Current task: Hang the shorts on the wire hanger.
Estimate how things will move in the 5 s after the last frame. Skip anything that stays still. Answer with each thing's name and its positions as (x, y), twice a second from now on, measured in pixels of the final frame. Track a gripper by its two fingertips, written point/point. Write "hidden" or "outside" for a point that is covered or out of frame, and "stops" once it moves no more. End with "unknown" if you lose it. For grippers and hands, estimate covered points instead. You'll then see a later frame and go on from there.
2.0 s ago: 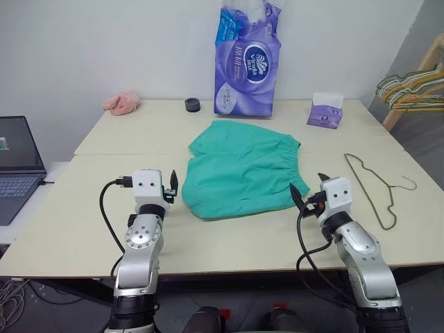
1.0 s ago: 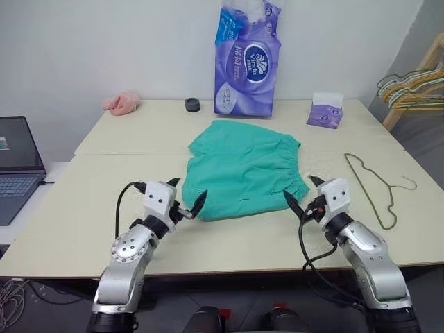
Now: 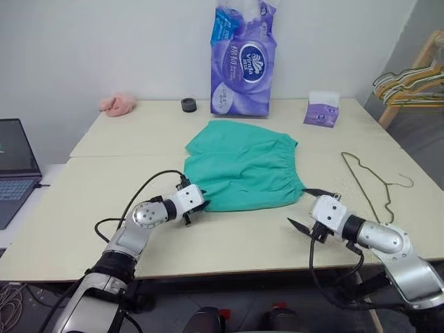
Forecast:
green shorts: (241, 168) (239, 165) (237, 164) (230, 198) (230, 221) (233, 226) (234, 228) (232, 230) (231, 232) (229, 231) (227, 230)
green wire hanger: (375, 188) (368, 184) (367, 183) (368, 184) (369, 184) (371, 185) (370, 185) (365, 185) (361, 185) (323, 175) (285, 166)
left gripper: (207, 191)/(211, 201) (211, 177)/(213, 180) (203, 177)/(205, 180) (193, 249)/(196, 256) (205, 263)/(209, 276) (223, 226)/(232, 251) (236, 194)/(249, 223) (246, 183)/(259, 215) (255, 173)/(268, 206) (232, 172)/(244, 198) (202, 173)/(213, 190)
right gripper: (287, 218)/(302, 189) (289, 203)/(287, 180) (284, 193)/(282, 186) (292, 226)/(290, 222) (301, 241)/(301, 228) (308, 228)/(312, 201) (326, 209)/(337, 185) (346, 211)/(353, 196) (367, 212)/(368, 207) (348, 194)/(348, 190) (326, 173)/(325, 168)

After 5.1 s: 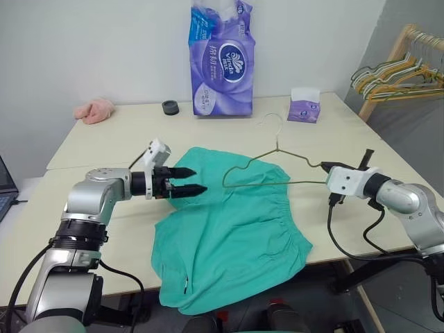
green wire hanger: (277, 164) (253, 174) (234, 181) (233, 179) (234, 179) (248, 187) (258, 195) (260, 203) (275, 205) (326, 204) (333, 205)
left gripper: (196, 173)/(207, 188) (205, 189)/(213, 205) (212, 205)/(217, 221) (213, 207)/(216, 215) (214, 207)/(217, 212) (219, 208)/(221, 213) (223, 209)/(225, 215) (224, 205)/(226, 214) (222, 176)/(227, 197) (207, 179)/(214, 196) (204, 181)/(210, 200)
right gripper: (322, 169)/(321, 164) (299, 168)/(298, 164) (282, 167)/(280, 164) (280, 189)/(280, 173) (279, 212)/(280, 185) (282, 218)/(285, 192) (284, 222)/(289, 202) (286, 221)/(288, 218) (302, 232)/(304, 230) (341, 242)/(343, 240) (342, 243)/(344, 240)

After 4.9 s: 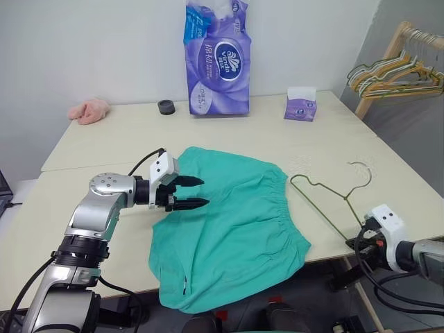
green shorts: (225, 229) (224, 230) (224, 230) (222, 230) (219, 230) (214, 231) (212, 234) stops
green wire hanger: (336, 205) (320, 205) (313, 199) (292, 191) (277, 186) (258, 185) (247, 189) (243, 192) (243, 195) (243, 193) (243, 191)
left gripper: (205, 182)/(210, 201) (201, 176)/(207, 194) (199, 173)/(206, 192) (198, 165)/(207, 183) (197, 153)/(206, 173) (200, 141)/(207, 169) (209, 167)/(207, 199) (208, 190)/(210, 202) (202, 189)/(207, 201) (204, 192)/(207, 200) (205, 196)/(207, 199)
right gripper: (345, 242)/(347, 240) (332, 245)/(334, 242) (329, 234)/(331, 232) (304, 224)/(306, 221) (290, 216)/(292, 213) (277, 209)/(279, 207) (271, 208)/(273, 205) (269, 208)/(271, 205) (272, 215)/(277, 209) (276, 227)/(287, 215) (280, 239)/(297, 221)

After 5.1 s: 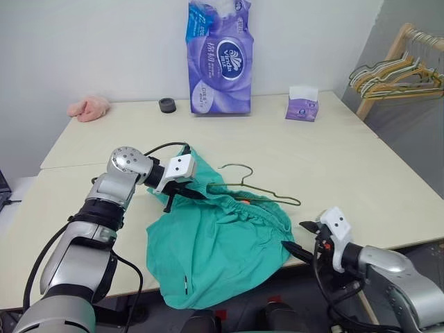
green shorts: (212, 235) (215, 234) (217, 233) (217, 235) (220, 235) (235, 229) (247, 223) (251, 222) stops
green wire hanger: (243, 190) (241, 189) (240, 189) (237, 194) (234, 202) (246, 200) (256, 199) (262, 199) (264, 199) (264, 197) (266, 195)
left gripper: (205, 196)/(207, 199) (204, 195)/(206, 198) (202, 195)/(204, 198) (200, 201)/(201, 204) (193, 203)/(195, 206) (205, 202)/(207, 205) (215, 203)/(216, 206) (220, 204)/(222, 207) (224, 203)/(225, 206) (226, 201)/(228, 204) (225, 195)/(227, 201)
right gripper: (281, 241)/(299, 223) (285, 232)/(294, 223) (291, 222)/(294, 220) (292, 224)/(294, 222) (294, 223)/(296, 221) (298, 222)/(302, 210) (299, 225)/(306, 200) (303, 223)/(313, 196) (300, 216)/(306, 200) (299, 209)/(300, 205) (300, 208)/(301, 205)

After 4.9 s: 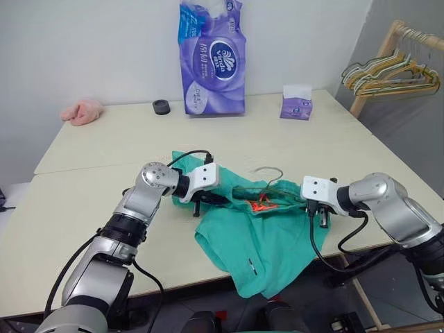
green shorts: (255, 223) (253, 226) (253, 227) (254, 228) (256, 228) (254, 225) (286, 213) (365, 195) (430, 183) (432, 197) (434, 210)
green wire hanger: (266, 195) (267, 194) (270, 194) (273, 195) (277, 196) (283, 188) (296, 177) hidden hidden hidden hidden
left gripper: (228, 199)/(230, 203) (213, 178)/(215, 196) (207, 183)/(210, 202) (209, 180)/(208, 186) (210, 180)/(208, 189) (204, 166)/(205, 183) (218, 150)/(225, 169) (276, 165)/(280, 188) (329, 166)/(332, 192) (351, 144)/(357, 172) (374, 122)/(382, 152)
right gripper: (300, 207)/(301, 204) (300, 212)/(302, 209) (302, 214)/(304, 211) (306, 217)/(308, 214) (309, 222)/(311, 219) (308, 222)/(311, 219) (311, 223)/(314, 220) outside outside outside outside

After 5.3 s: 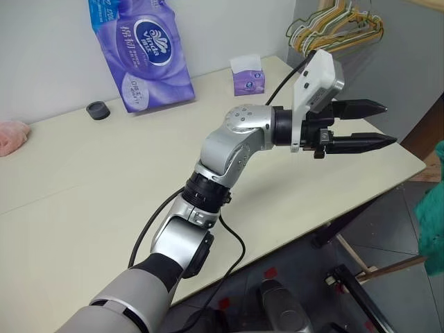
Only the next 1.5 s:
left gripper: (388, 109)/(398, 139) (393, 105)/(403, 137) (391, 107)/(400, 139) (349, 120)/(358, 147)

